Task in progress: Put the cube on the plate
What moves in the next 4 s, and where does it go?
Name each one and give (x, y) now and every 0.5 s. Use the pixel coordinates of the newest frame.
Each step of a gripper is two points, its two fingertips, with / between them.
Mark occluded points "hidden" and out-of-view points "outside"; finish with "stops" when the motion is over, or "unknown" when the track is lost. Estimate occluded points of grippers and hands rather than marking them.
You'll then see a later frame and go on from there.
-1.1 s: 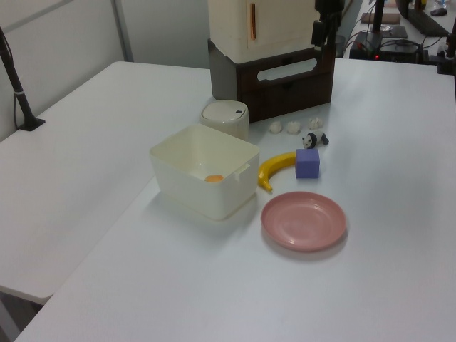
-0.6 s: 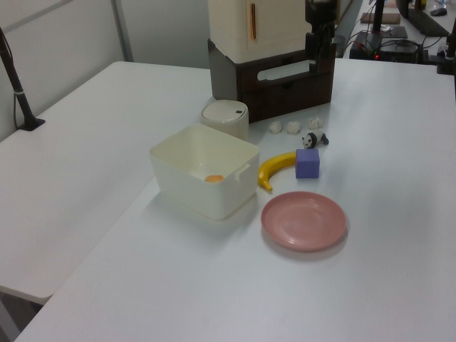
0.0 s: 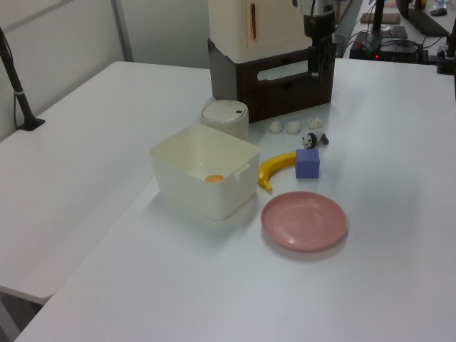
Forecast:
purple cube: (307, 163) (307, 163) (307, 163) (307, 163) (309, 163) (313, 165) (311, 180) (301, 214) (301, 214)
gripper: (326, 69)/(318, 83) (318, 94)/(313, 109) (304, 133)/(303, 152) (307, 148)/(307, 165) (308, 151)/(308, 163) (313, 150)/(315, 163) (312, 163)/(314, 178) (310, 174)/(308, 200) (307, 156)/(301, 182)

